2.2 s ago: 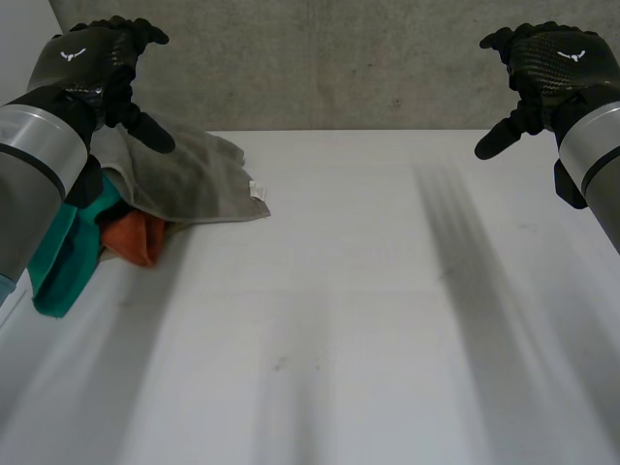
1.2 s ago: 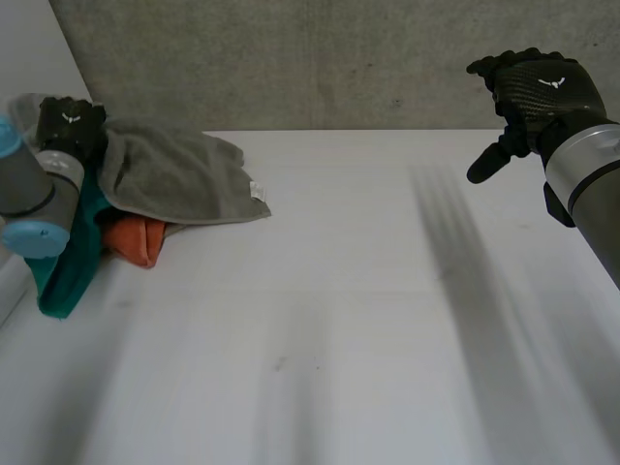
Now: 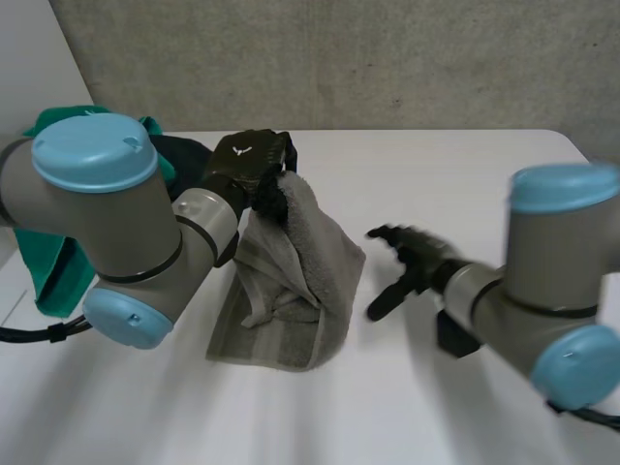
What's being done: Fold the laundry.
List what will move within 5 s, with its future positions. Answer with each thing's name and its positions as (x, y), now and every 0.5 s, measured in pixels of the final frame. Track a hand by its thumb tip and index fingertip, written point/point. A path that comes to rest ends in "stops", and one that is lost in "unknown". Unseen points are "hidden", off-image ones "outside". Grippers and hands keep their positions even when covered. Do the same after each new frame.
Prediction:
grey towel: (289, 283) (321, 255) (376, 286) (389, 288) (396, 286) (381, 262) (360, 232) (367, 237) (373, 242) (373, 245) (373, 283)
left robot hand: (282, 208)/(291, 174) (273, 197)/(281, 170) (263, 280)/(277, 244) (232, 296)/(250, 227) (228, 306)/(236, 267) (216, 243)/(223, 216) (202, 161)/(209, 141) (202, 203)/(211, 182) (201, 246)/(212, 223) (198, 257)/(209, 233) (173, 345)/(191, 317)
right robot hand: (372, 315)/(369, 234) (391, 240)/(385, 206) (434, 260)/(412, 221) (476, 299)/(452, 221) (449, 324)/(444, 272) (472, 262)/(471, 223) (508, 178)/(506, 147) (508, 231)/(493, 186) (509, 283)/(480, 225) (532, 320)/(507, 267) (585, 338)/(568, 305)

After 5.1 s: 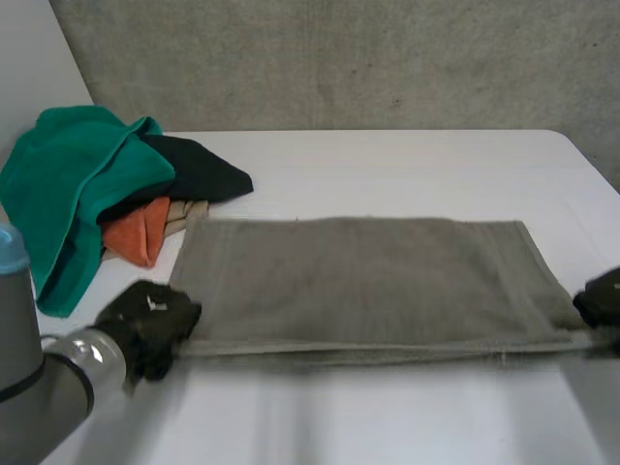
grey towel: (373, 291) (378, 279) (376, 277) (367, 279) (359, 280) (361, 282) (356, 287) (331, 293) (330, 293) (327, 294) (347, 287)
left robot hand: (169, 362)/(188, 334) (219, 248)/(237, 208) (218, 230)/(243, 163) (214, 250)/(240, 177) (210, 271)/(237, 192) (211, 285)/(240, 201) (220, 276)/(248, 188) (253, 285)/(271, 198) (305, 302)/(327, 218) (326, 254)/(382, 161) (347, 269)/(413, 176)
right robot hand: (596, 341)/(580, 312) (556, 265)/(534, 238) (576, 210)/(553, 143) (452, 249)/(432, 199) (328, 288)/(310, 254) (341, 304)/(324, 278) (402, 309)/(373, 268) (328, 325)/(291, 258) (377, 321)/(357, 241) (389, 345)/(375, 256) (381, 287)/(372, 250)

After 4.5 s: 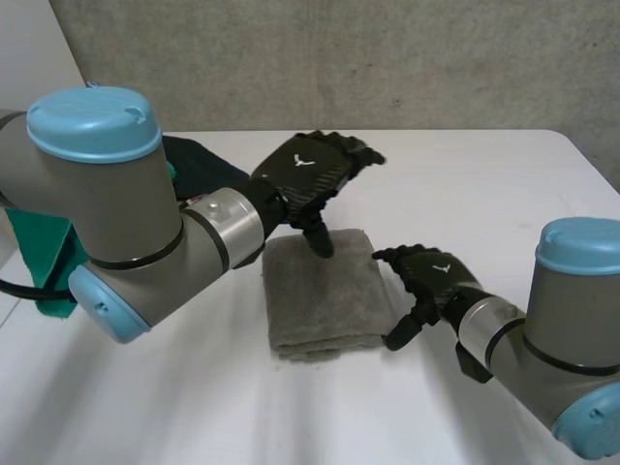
grey towel: (327, 294) (347, 287) (516, 196) (559, 198) (584, 200) stops
green towel: (77, 189) (77, 189) (77, 189) (77, 189) (77, 189) (136, 181) (281, 163) (342, 228) (344, 276) (341, 266) (325, 188)
left robot hand: (326, 254)/(382, 161) (347, 269)/(413, 176) (353, 251)/(422, 149) (359, 252)/(430, 147) (243, 217)/(291, 122) (112, 146)/(126, 77) (233, 105)/(253, 55) (291, 180)/(316, 120) (287, 289)/(305, 217) (286, 277)/(299, 232) (240, 146)/(247, 124)
right robot hand: (389, 345)/(375, 256) (381, 287)/(372, 250) (542, 187)/(542, 161) outside outside (506, 250)/(467, 164) (514, 246)/(482, 154) (505, 264)/(474, 175) (447, 280)/(417, 211) (404, 258)/(381, 217) (417, 149)/(396, 115)

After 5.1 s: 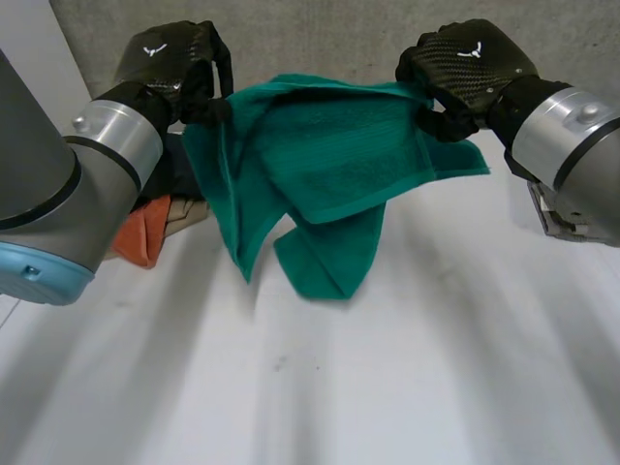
green towel: (320, 165) (339, 184) (387, 225) (406, 231) (424, 238) (434, 250) (392, 231) (382, 94) (358, 97) (325, 195) (305, 254)
left robot hand: (223, 112)/(228, 92) (217, 93)/(230, 48) (227, 201)/(243, 118) (252, 249)/(270, 169) (278, 297)/(296, 221) (322, 326)/(338, 272) (233, 219)/(245, 179) outside outside outside (201, 314)/(217, 260)
right robot hand: (423, 118)/(402, 83) (427, 101)/(407, 66) (427, 141)/(402, 102) (462, 114)/(440, 77) (497, 87)/(477, 52) (506, 92)/(489, 60) (572, 122)/(548, 95) outside outside outside (461, 265)/(440, 233)

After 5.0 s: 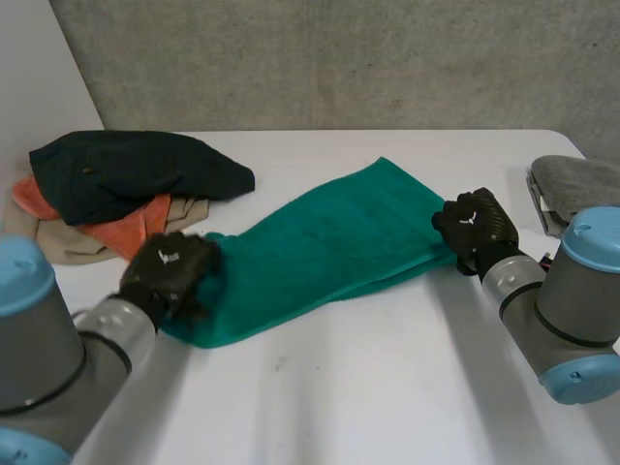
green towel: (305, 254) (305, 252) (310, 211) (341, 147) (307, 144) (265, 140) (250, 143) (317, 203) (365, 182) (324, 135) (368, 300)
left robot hand: (201, 314)/(217, 260) (197, 332)/(214, 295) (155, 196)/(169, 158) (152, 59)/(163, 45) (169, 77)/(179, 57) (191, 75)/(208, 49) (201, 24)/(225, 3) outside (158, 95)/(166, 71) (148, 121)/(158, 92) (153, 358)/(178, 327)
right robot hand: (461, 265)/(440, 233) (462, 268)/(441, 236) (521, 190)/(499, 160) (562, 68)/(556, 46) (534, 119)/(524, 72) (425, 225)/(421, 155) (392, 221)/(392, 168) (507, 175)/(491, 149) (565, 103)/(546, 79) (538, 119)/(522, 90) (561, 335)/(529, 310)

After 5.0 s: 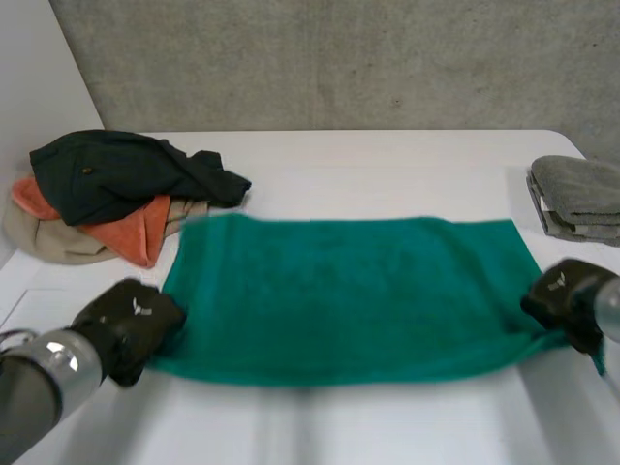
green towel: (368, 300) (363, 281) (356, 265) (354, 267) (403, 271) (387, 266) (337, 283) (358, 285) (322, 291) (305, 298) (301, 299)
left robot hand: (153, 358)/(178, 327) (194, 252)/(208, 227) (191, 247)/(210, 189) (203, 263)/(221, 183) (201, 266)/(227, 180) (192, 266)/(222, 178) (189, 270)/(221, 181) (203, 272)/(235, 182) (232, 253)/(253, 155) (255, 308)/(263, 219) (280, 276)/(311, 185)
right robot hand: (561, 335)/(529, 310) (519, 248)/(496, 225) (508, 218)/(480, 165) (535, 274)/(510, 226) outside (412, 201)/(387, 176) (325, 283)/(274, 226) (461, 285)/(439, 253) (371, 282)/(339, 206) (346, 308)/(315, 227) (354, 343)/(314, 264)

